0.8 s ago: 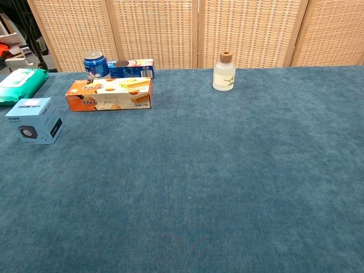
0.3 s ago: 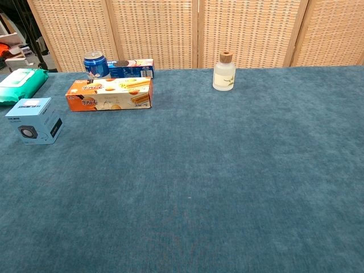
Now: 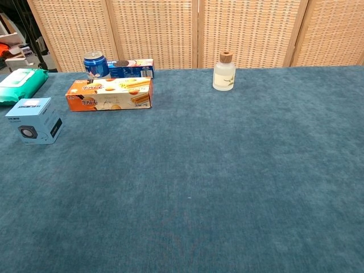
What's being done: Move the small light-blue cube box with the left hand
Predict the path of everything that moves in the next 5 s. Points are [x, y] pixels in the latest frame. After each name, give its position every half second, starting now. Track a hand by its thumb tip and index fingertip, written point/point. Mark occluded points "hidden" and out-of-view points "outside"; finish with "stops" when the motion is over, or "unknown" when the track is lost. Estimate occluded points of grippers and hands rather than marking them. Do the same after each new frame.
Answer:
small light-blue cube box: [36, 121] [36, 121] [36, 121] [28, 115] [11, 137] [15, 151] [30, 146] [31, 147] [30, 142] [15, 141] [0, 165]
left five-fingered robot hand: outside [1, 126]/[23, 71] [26, 129]/[43, 85] [25, 122]/[39, 89] [7, 142]/[26, 112] [8, 148]/[38, 112] [15, 139]/[55, 92] [4, 157]/[42, 106] [14, 152]/[47, 113] [6, 147]/[31, 118] [0, 172]/[8, 148]

